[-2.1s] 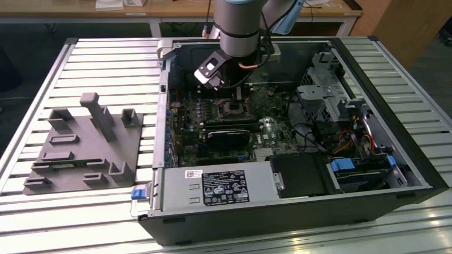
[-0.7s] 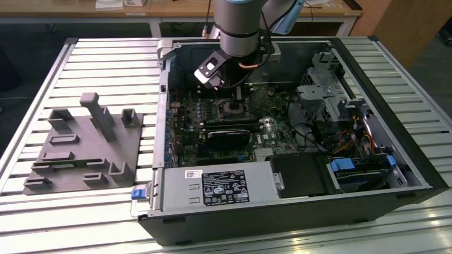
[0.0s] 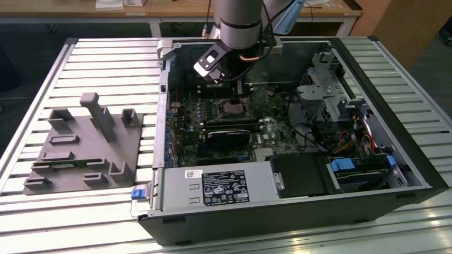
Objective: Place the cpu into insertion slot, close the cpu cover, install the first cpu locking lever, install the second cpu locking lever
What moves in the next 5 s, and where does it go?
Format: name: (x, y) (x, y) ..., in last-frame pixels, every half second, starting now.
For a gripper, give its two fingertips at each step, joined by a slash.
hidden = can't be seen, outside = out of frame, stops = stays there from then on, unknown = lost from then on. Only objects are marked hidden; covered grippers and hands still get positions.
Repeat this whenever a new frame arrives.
gripper: (236, 107)/(235, 107) (236, 104)/(236, 104) (236, 101)/(236, 101) (236, 100)/(236, 100) (236, 100)/(236, 100) (236, 100)/(236, 100) (237, 98)/(237, 98) (237, 95)/(237, 95) (238, 94)/(238, 94) (243, 94)/(243, 94) (250, 93)/(250, 93)

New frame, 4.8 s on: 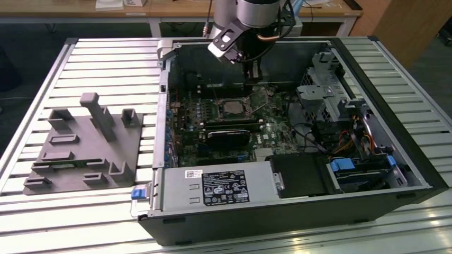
gripper: (247, 94)/(247, 93) (254, 93)/(254, 93) (260, 92)/(260, 92) (267, 91)/(267, 91) (269, 91)/(269, 91) (269, 91)/(269, 91) (271, 92)/(271, 92) (272, 93)/(272, 93) (273, 94)/(273, 94) (274, 95)/(274, 95) (274, 98)/(274, 98)

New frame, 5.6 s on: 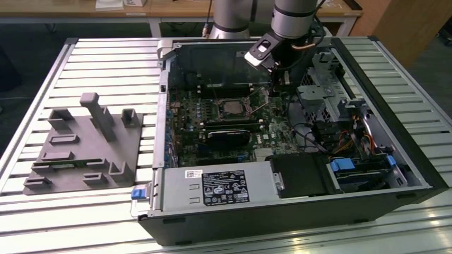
cpu socket cover: (258, 100) (258, 100) (257, 100) (256, 99) (254, 98) (252, 98) (250, 98) (247, 97) (244, 97) (242, 98) (240, 99)
gripper: (273, 99)/(273, 99) (273, 99)/(273, 99) (270, 99)/(270, 99) (266, 100)/(266, 100) (266, 100)/(266, 100) (264, 100)/(264, 100) (258, 101)/(258, 101) (252, 101)/(252, 101) (247, 101)/(247, 101) stops

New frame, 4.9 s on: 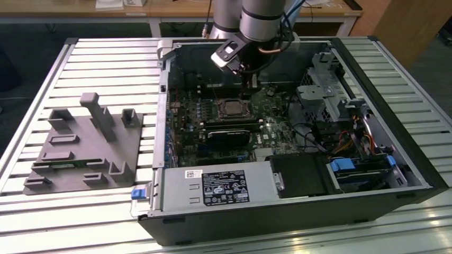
cpu socket cover: (240, 99) (239, 100) (237, 101) (236, 103) (235, 104) stops
gripper: (245, 102)/(245, 102) (244, 103)/(244, 103) (243, 104)/(243, 104) (242, 106)/(242, 106) (242, 108)/(242, 108) (241, 108)/(241, 108) (239, 109)/(239, 109) (238, 109)/(238, 109) (235, 110)/(235, 110) stops

